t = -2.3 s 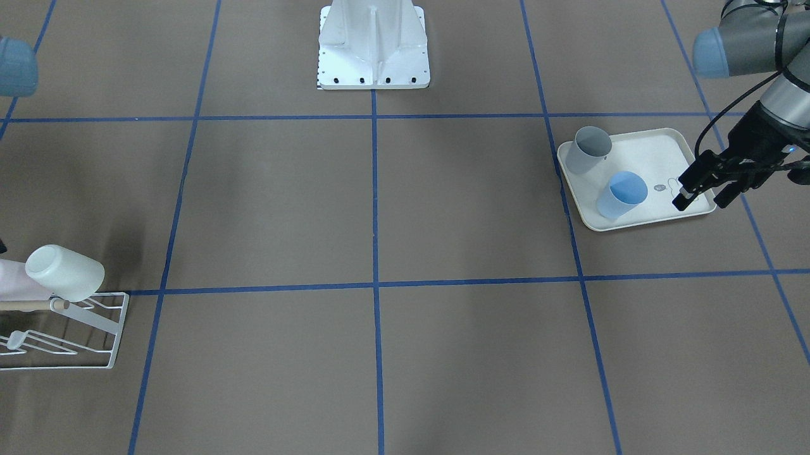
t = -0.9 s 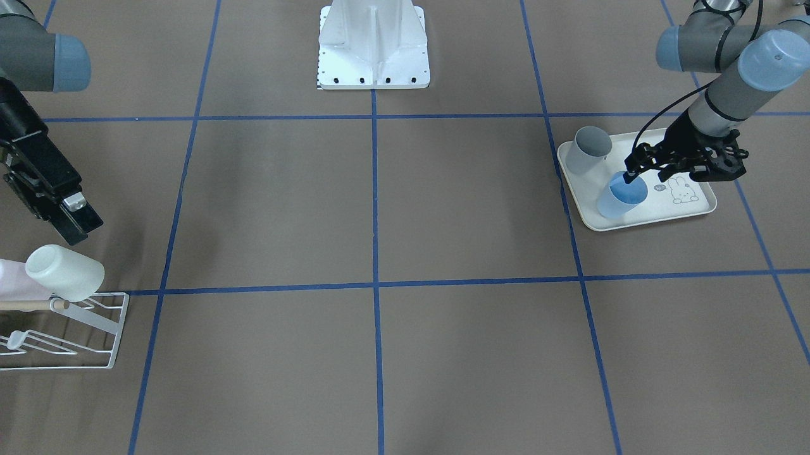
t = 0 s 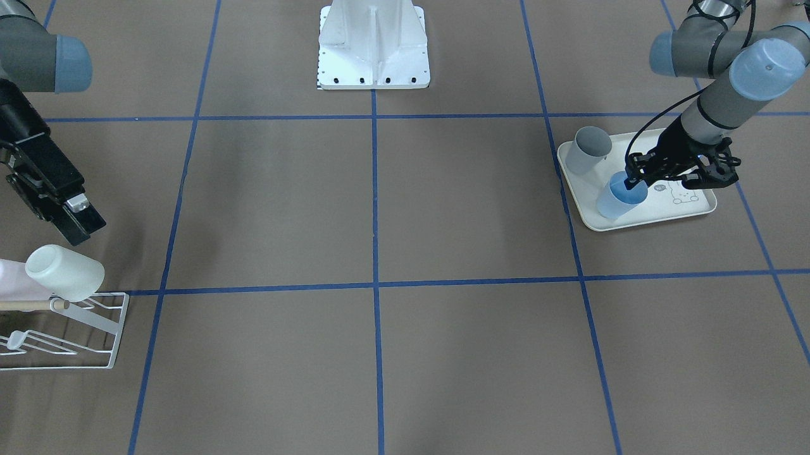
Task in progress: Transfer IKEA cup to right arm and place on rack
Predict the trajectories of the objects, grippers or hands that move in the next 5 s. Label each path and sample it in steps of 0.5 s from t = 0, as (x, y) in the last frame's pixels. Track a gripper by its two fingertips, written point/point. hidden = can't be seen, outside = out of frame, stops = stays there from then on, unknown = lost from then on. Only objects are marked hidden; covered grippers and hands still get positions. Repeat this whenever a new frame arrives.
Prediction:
light blue cup: (621, 196) (629, 199) (636, 202) (604, 201) (557, 197) (482, 169) (406, 141) (396, 140) (389, 140) (375, 139) (361, 137)
robot's left gripper: (640, 185)/(627, 186) (654, 178)/(653, 178) (667, 185)/(666, 185) (623, 195)/(622, 195) (566, 184)/(565, 184) (471, 162)/(471, 162) (405, 132)/(405, 132) (396, 139)/(396, 138) (384, 136)/(384, 136) (363, 139)/(363, 139) (354, 135)/(354, 134)
robot's right gripper: (105, 229)/(89, 241) (110, 226)/(94, 239) (129, 220)/(113, 233) (166, 200)/(154, 217) (180, 174)/(181, 194) (200, 151)/(207, 176) (252, 132)/(260, 158) (303, 113)/(308, 142) (332, 119)/(331, 145) (334, 120)/(333, 147) (333, 126)/(331, 152)

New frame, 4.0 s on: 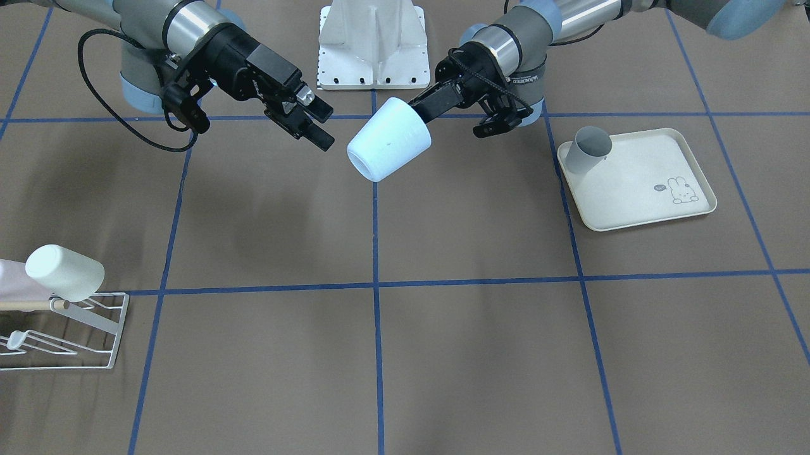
light blue cup: (389, 140) (374, 139) (360, 137) (347, 134) (341, 129) (332, 131) (316, 144) (300, 158) (255, 195) (186, 254) (133, 298)
robot's left gripper: (383, 136)/(384, 136) (362, 139)/(362, 138) (353, 134)/(354, 134) (348, 130)/(348, 130) (342, 124)/(342, 124) (338, 121)/(339, 121) (332, 117)/(337, 115) (335, 117)/(353, 107) (338, 120)/(355, 108) (344, 129)/(347, 103) (351, 129)/(331, 98)
robot's right gripper: (332, 119)/(332, 145) (334, 121)/(333, 147) (333, 126)/(331, 152) (334, 129)/(333, 155) (335, 132)/(334, 157) (337, 135)/(335, 158) (339, 149)/(337, 165) (316, 167)/(313, 185) (255, 213)/(253, 231) (189, 277)/(174, 291) (117, 329)/(87, 331)

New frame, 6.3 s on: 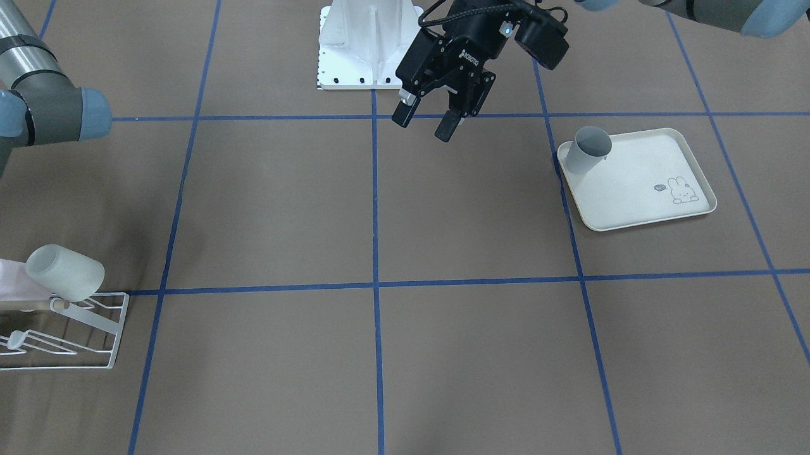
robot's left gripper: (440, 139)/(402, 124) (452, 139)/(411, 127) (454, 140)/(413, 128) (456, 142)/(416, 131) (455, 140)/(416, 128) (455, 138)/(415, 126) (454, 138)/(414, 125) (452, 137)/(412, 125) (453, 136)/(413, 123) (460, 137)/(420, 124) (508, 149)/(469, 140)

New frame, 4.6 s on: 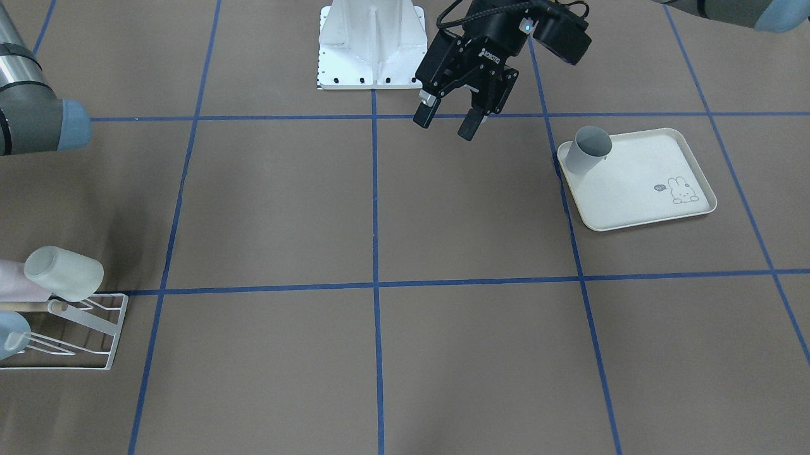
grey cup: (587, 150) (587, 150) (587, 150) (587, 150) (587, 150) (587, 150) (587, 150) (587, 150) (587, 150) (605, 150) (633, 149)
robot's left gripper: (464, 138)/(424, 126) (523, 152)/(484, 144) (611, 166)/(571, 163) (673, 161)/(632, 162) (679, 147)/(639, 151) (637, 138)/(598, 141) (635, 139)/(596, 143) (630, 139)/(592, 144) (618, 141)/(592, 144) (605, 139)/(600, 139) (647, 136)/(646, 136)
robot's right gripper: outside outside (31, 284)/outside (191, 225)/(155, 240) (258, 196)/(226, 214) (274, 192)/(242, 209) stops

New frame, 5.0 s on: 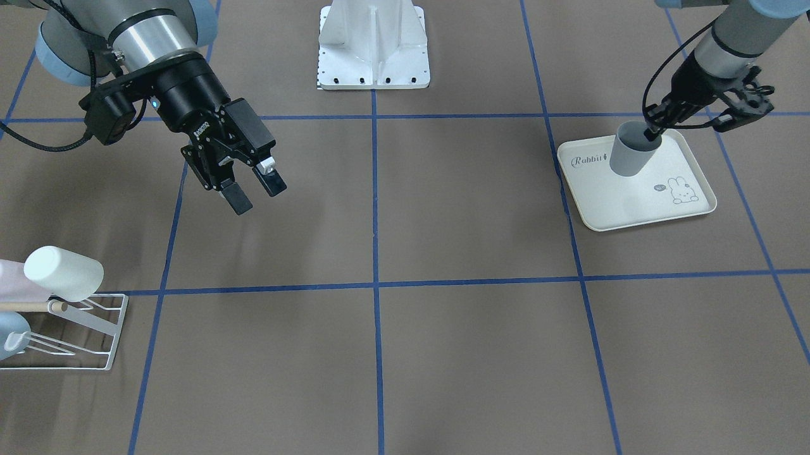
grey cup: (634, 149) (620, 176) (607, 202) (582, 217) (541, 217) (501, 217) (457, 202) (412, 183) (382, 172) (366, 167) (350, 162)
robot's left gripper: (649, 137)/(648, 138) (658, 173)/(657, 173) (617, 194)/(617, 194) (580, 191)/(581, 192) (544, 204)/(545, 205) (498, 204)/(498, 204) (461, 187)/(462, 187) (407, 167)/(408, 167) (379, 160)/(379, 160) (361, 154)/(362, 154) (352, 151)/(353, 151)
robot's right gripper: (280, 192)/(249, 209) (285, 182)/(255, 203) (287, 169)/(263, 194) (291, 146)/(275, 176) (291, 113)/(286, 151) (289, 119)/(289, 156) (286, 136)/(294, 169) (312, 143)/(316, 172) (320, 148)/(323, 174) (328, 150)/(329, 175) (333, 151)/(333, 175)

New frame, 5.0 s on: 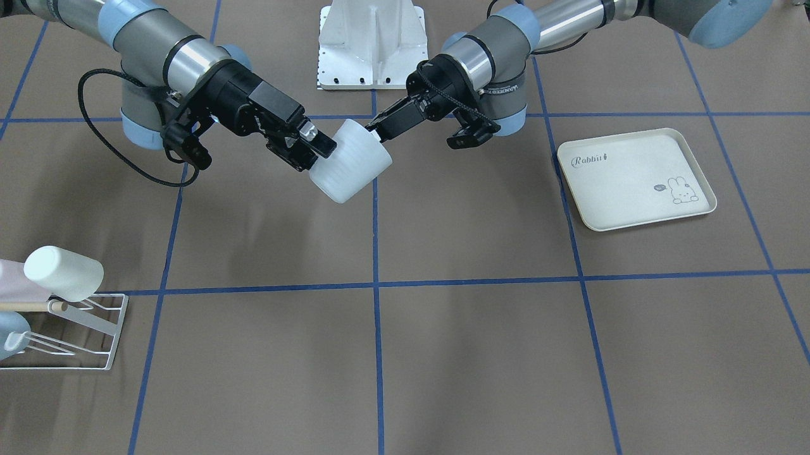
grey cup: (349, 162) (343, 157) (338, 154) (335, 151) (309, 170) (278, 193) (248, 215) (203, 252) (156, 286) (103, 311) (49, 335)
robot's left gripper: (352, 151)/(352, 151) (344, 146)/(345, 145) (341, 144)/(342, 144) (337, 140)/(337, 140) (337, 139)/(338, 139) (339, 137)/(355, 129) (360, 147)/(380, 137) (379, 165)/(390, 146) (415, 195)/(409, 178) (443, 202)/(416, 191) (460, 198)/(426, 190)
robot's right gripper: (333, 151)/(333, 175) (333, 155)/(333, 179) (335, 158)/(334, 181) (337, 160)/(336, 182) (340, 174)/(338, 190) (327, 183)/(324, 202) (254, 234)/(254, 252) (198, 293)/(186, 304) (124, 338)/(98, 340) (16, 372)/outside outside

